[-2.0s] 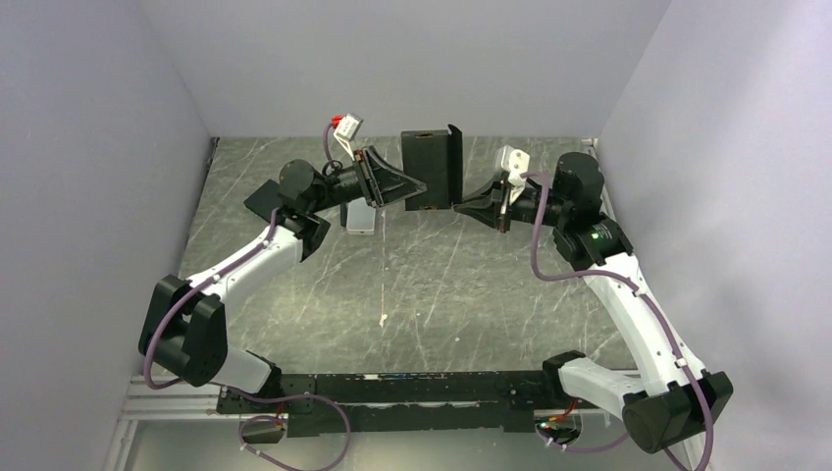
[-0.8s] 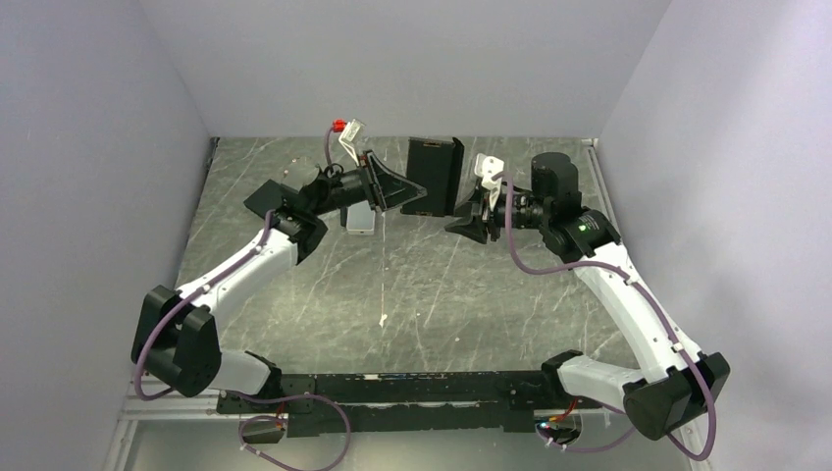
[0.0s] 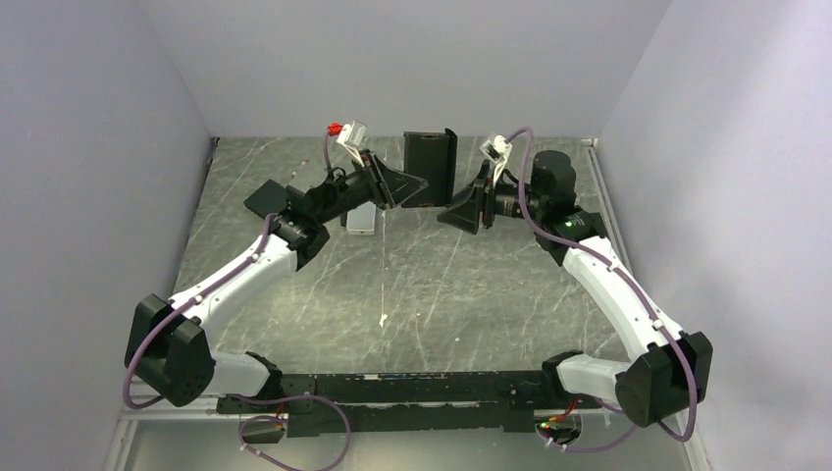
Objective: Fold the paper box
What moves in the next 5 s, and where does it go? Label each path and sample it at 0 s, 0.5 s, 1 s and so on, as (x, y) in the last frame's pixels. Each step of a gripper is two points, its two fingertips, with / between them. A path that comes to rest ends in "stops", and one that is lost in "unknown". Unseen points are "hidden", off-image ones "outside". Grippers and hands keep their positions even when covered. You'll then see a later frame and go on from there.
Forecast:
robot's right gripper: (436, 216)/(443, 204) (444, 213)/(448, 201) (447, 225)/(451, 208) (452, 230)/(455, 214) (457, 220)/(459, 211) (456, 216)/(460, 204) (458, 217)/(462, 202) (459, 220)/(462, 208) (457, 212)/(459, 204) stops

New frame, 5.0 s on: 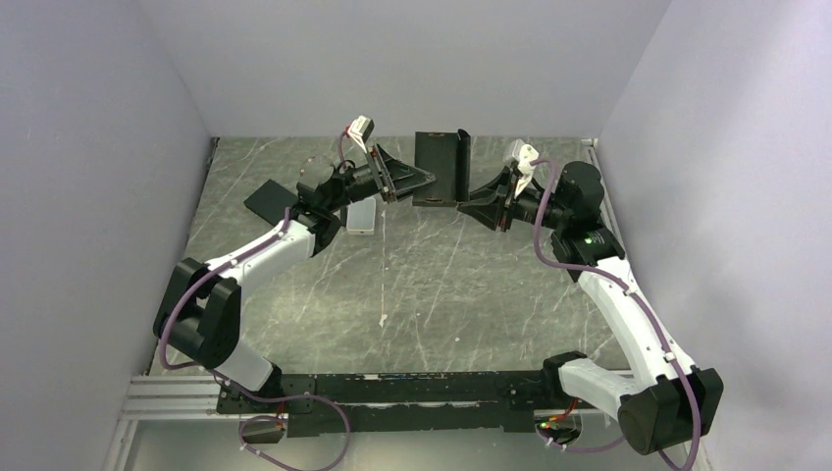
black paper box: (442, 168) (442, 167) (442, 167) (440, 169) (438, 172) (435, 178) (428, 173) (428, 170) (429, 171) (429, 179) (434, 188)
robot's right gripper: (457, 205)/(461, 198) (459, 203)/(460, 200) (458, 202)/(460, 200) (457, 203)/(458, 200) (454, 206)/(455, 204) (445, 223)/(449, 214) (431, 216)/(444, 202) (430, 205)/(448, 197) (433, 205)/(450, 199) (430, 218)/(447, 208) (430, 232)/(449, 217)

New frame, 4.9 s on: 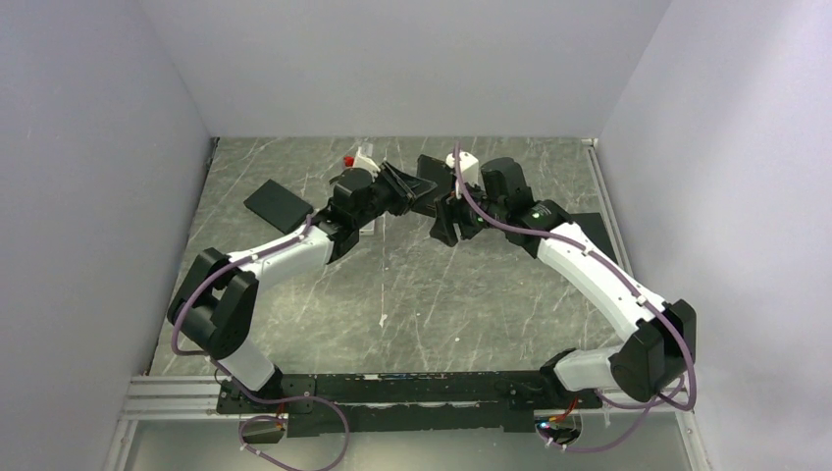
black paper box: (434, 187) (430, 195) (421, 198) (416, 210) (414, 218) (415, 221) (415, 221) (414, 219) (413, 217) stops
robot's left gripper: (431, 190)/(435, 185) (422, 196)/(426, 193) (412, 197)/(414, 197) (401, 208)/(401, 215) (399, 217)/(398, 226) (401, 220)/(399, 229) (402, 220)/(400, 228) (401, 218)/(400, 227) (400, 216)/(399, 225) stops
robot's right gripper: (430, 232)/(448, 218) (443, 216)/(462, 190) (473, 205)/(484, 182) (475, 209)/(475, 185) (471, 215)/(468, 195) (464, 193)/(464, 191) (457, 200)/(456, 195) (453, 204)/(451, 198) stops

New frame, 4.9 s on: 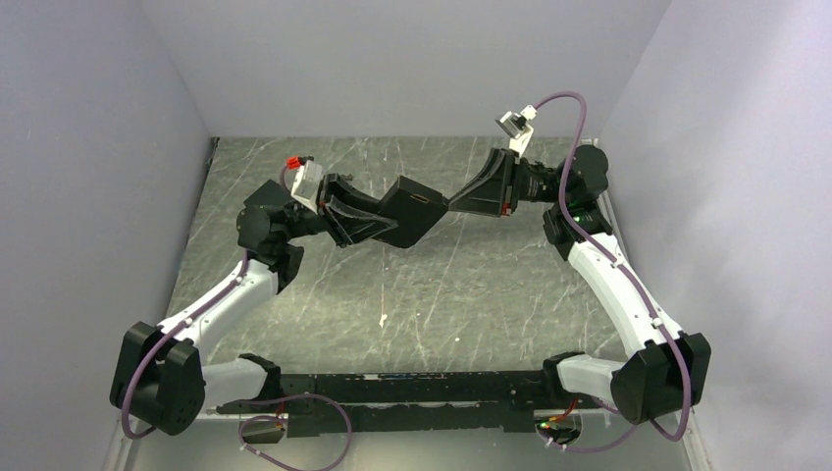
robot's left gripper: (397, 211)/(397, 220) (397, 211)/(397, 220) (398, 212)/(397, 221) (397, 209)/(397, 219) (397, 207)/(397, 216) (397, 206)/(398, 215) (400, 203)/(402, 211) (406, 210)/(409, 217) (409, 215)/(413, 222) (414, 216)/(418, 223) (416, 215)/(421, 222)
robot's right gripper: (448, 204)/(447, 201) (448, 204)/(447, 203) (447, 204)/(447, 203) (447, 203)/(446, 203) (446, 203)/(445, 201) (446, 201)/(445, 200) (446, 197)/(444, 196) (446, 189)/(445, 189) (443, 189)/(447, 190) stops

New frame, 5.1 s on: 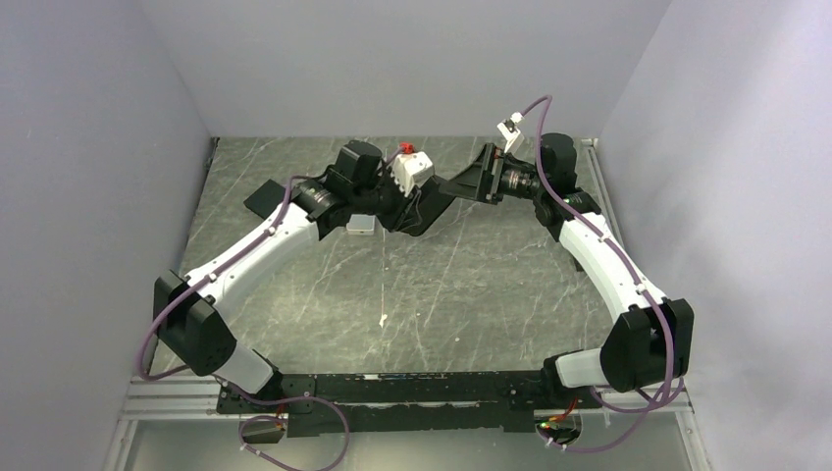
black paper box: (425, 206) (428, 206) (429, 207) (427, 206) (427, 202) (432, 197) (450, 186) (450, 191) stops
robot's left gripper: (417, 214)/(422, 221) (420, 215)/(425, 222) (420, 217)/(425, 224) (420, 217)/(426, 226) (418, 208)/(432, 226) (381, 186)/(405, 208) (360, 215)/(384, 224) (385, 205)/(403, 231) (412, 204)/(427, 234) (433, 203)/(442, 225) (437, 207)/(441, 215)
robot's right gripper: (439, 187)/(452, 192) (439, 187)/(454, 193) (440, 189)/(453, 196) (441, 189)/(452, 197) (445, 183)/(451, 191) (456, 177)/(460, 185) (478, 168)/(478, 182) (476, 171)/(477, 189) stops

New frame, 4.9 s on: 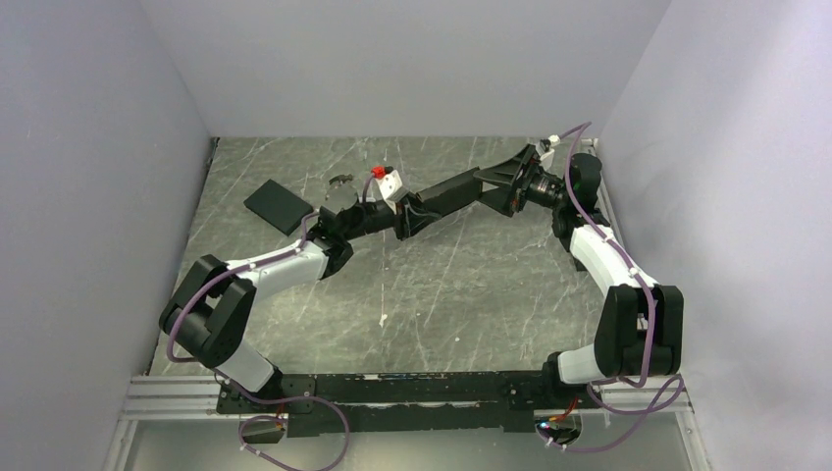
black paper box: (449, 194) (446, 195) (442, 194) (425, 184) (421, 189) (427, 192) (437, 195) (442, 196) stops
robot's left gripper: (436, 207)/(441, 215) (436, 207)/(441, 215) (433, 208)/(437, 215) (417, 198)/(421, 203) (412, 203)/(414, 204) (417, 205)/(416, 204) (429, 211)/(427, 210) (431, 212)/(429, 211) stops
robot's right gripper: (476, 174)/(476, 194) (475, 173)/(477, 196) (475, 175)/(477, 198) (474, 179)/(478, 199) (487, 220)/(496, 179) (483, 227)/(483, 185) (474, 214)/(476, 170) stops

